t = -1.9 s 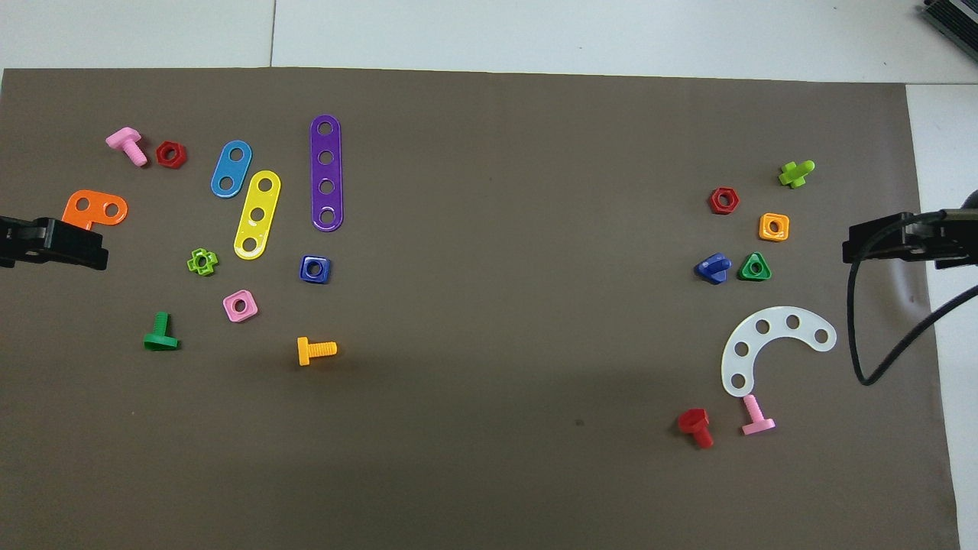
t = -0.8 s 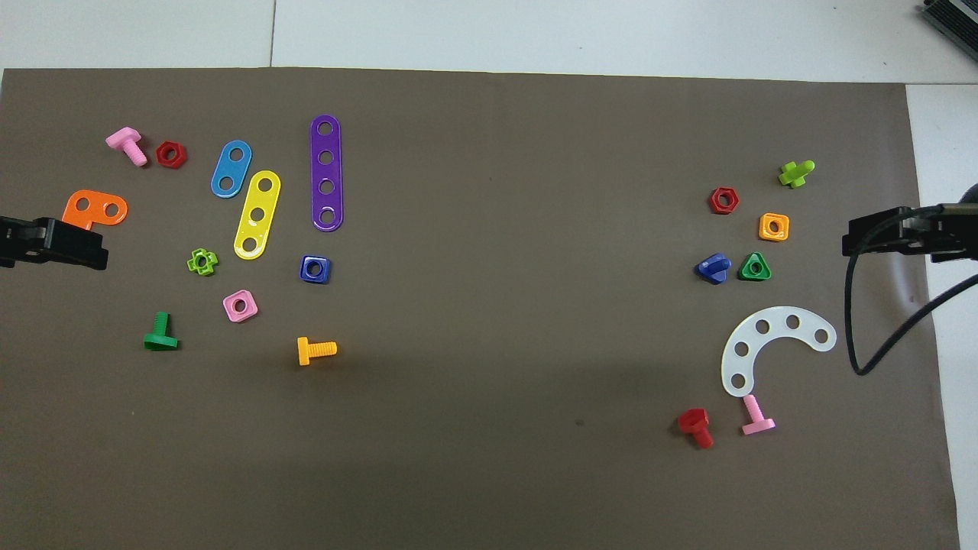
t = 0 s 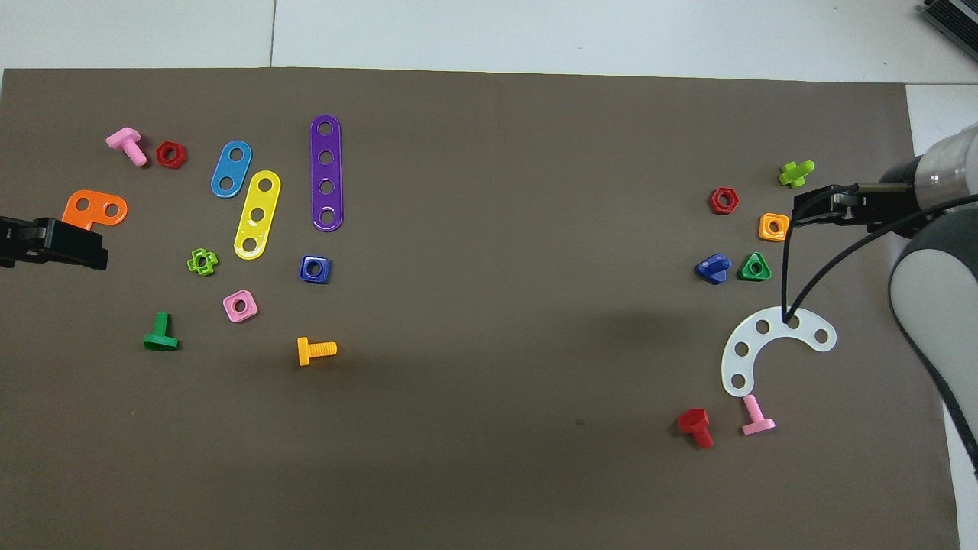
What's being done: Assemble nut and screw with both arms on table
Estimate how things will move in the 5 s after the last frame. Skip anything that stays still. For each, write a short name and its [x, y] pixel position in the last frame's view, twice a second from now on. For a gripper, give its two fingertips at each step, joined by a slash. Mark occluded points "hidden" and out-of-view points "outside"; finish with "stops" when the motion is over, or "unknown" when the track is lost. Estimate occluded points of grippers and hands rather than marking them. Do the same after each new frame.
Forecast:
blue triangular-head screw: [712, 269] [712, 269] [712, 269] [712, 269] [712, 269] [711, 269] [682, 251] [593, 261] hidden hidden [497, 278]
robot's right gripper: [847, 223]/[779, 219] [806, 230]/[746, 227] [763, 235]/[708, 233] [750, 250]/[700, 249] [737, 259]/[698, 260] [722, 259]/[711, 259] [686, 238]/[676, 237] [575, 249]/[564, 247] [505, 256]/[494, 254] [508, 262]/[497, 260] [515, 265]/[491, 260]

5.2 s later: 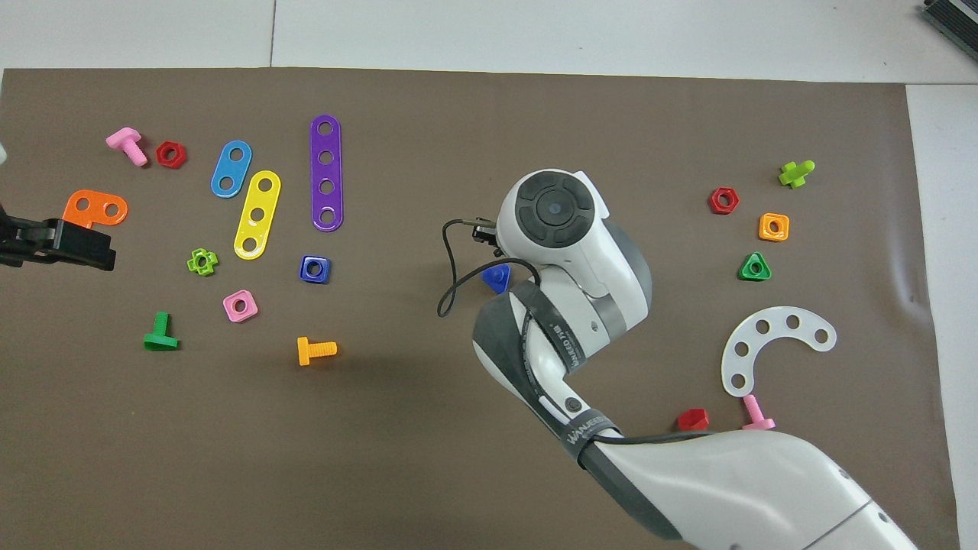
blue square nut: [315, 269] [315, 269] [315, 269] [315, 269] [315, 269] [315, 269] [315, 269] [315, 269] [315, 269] [344, 254] [425, 261]
robot's left gripper: [102, 258]/[13, 255] [131, 267]/[46, 262] [242, 225]/[173, 228] [299, 251]/[247, 253] [332, 262]/[287, 262] [334, 265]/[291, 260] [331, 268]/[292, 259] [330, 271]/[295, 261] [324, 270]/[300, 263] [355, 252]/[328, 252] [465, 256]/[437, 261]
robot's right gripper: [538, 252]/[497, 243] [663, 222]/[604, 202] [790, 214]/[720, 197] [889, 212]/[810, 193] [939, 218]/[856, 204] [926, 241]/[844, 228] [931, 248]/[847, 235] stops

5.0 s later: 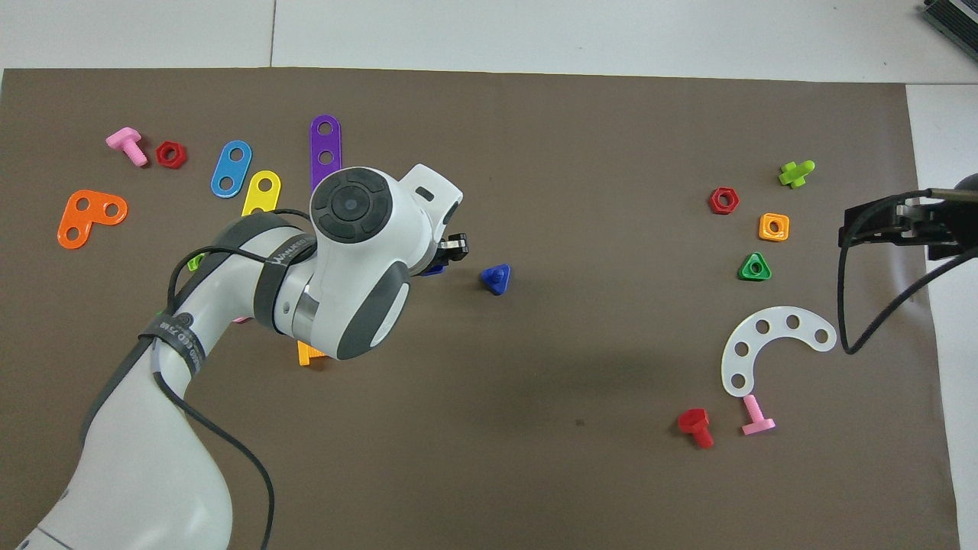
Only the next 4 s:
blue square nut: [432, 261] hidden hidden hidden hidden [497, 286] stops
robot's left gripper: [472, 257]/[444, 263] [508, 269]/[481, 275] [510, 271]/[483, 277] [511, 281]/[485, 287] [508, 248]/[454, 262] [337, 191]/[269, 206] [188, 231]/[114, 236] [122, 253]/[35, 257] [126, 253]/[38, 256]

